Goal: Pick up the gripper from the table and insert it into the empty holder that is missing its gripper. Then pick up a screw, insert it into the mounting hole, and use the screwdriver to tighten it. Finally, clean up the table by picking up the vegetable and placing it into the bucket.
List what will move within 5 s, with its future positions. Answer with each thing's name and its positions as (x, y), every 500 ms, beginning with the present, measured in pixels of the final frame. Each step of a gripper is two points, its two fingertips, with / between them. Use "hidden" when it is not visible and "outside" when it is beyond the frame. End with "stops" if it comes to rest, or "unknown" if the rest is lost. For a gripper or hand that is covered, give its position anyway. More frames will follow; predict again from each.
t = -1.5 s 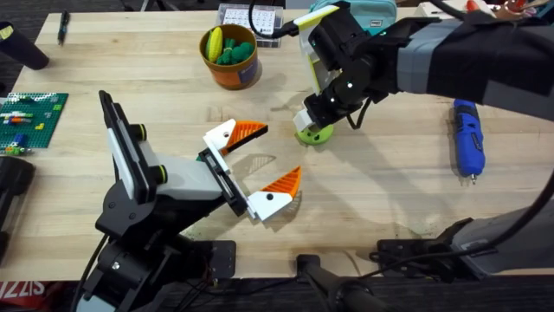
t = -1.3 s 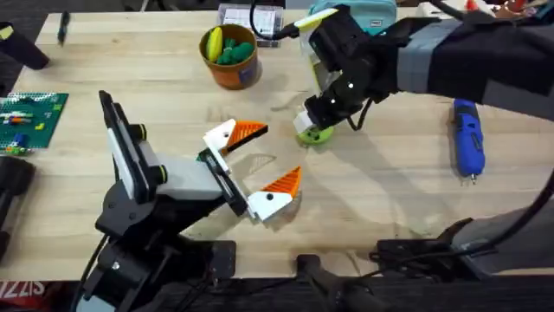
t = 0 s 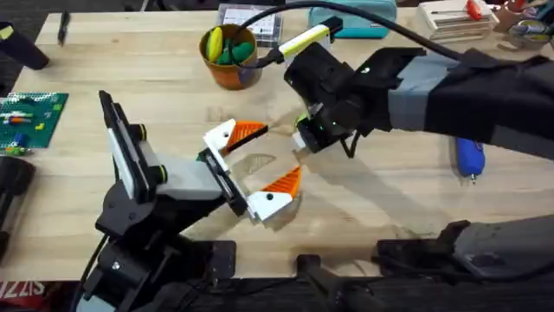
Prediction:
robot's right gripper: (307, 139)/(324, 129) (307, 140)/(324, 131) (314, 138)/(319, 135) (316, 137)/(316, 137) (319, 133)/(319, 133) (308, 93)/(308, 93) (259, 84)/(259, 84) (233, 112)/(233, 112) (229, 128)/(229, 128) stops

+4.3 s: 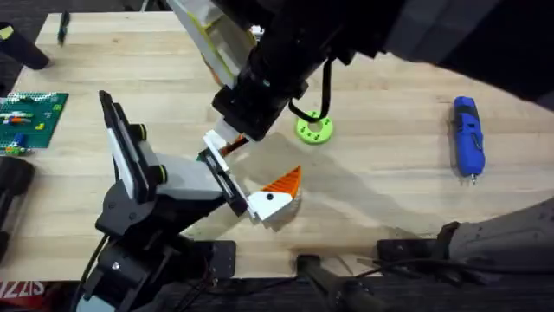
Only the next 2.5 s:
robot's right gripper: (230, 130)/(230, 130) (229, 129)/(229, 129) (222, 129)/(222, 129) (223, 130)/(223, 130) (222, 133)/(225, 129) (213, 138)/(236, 111)

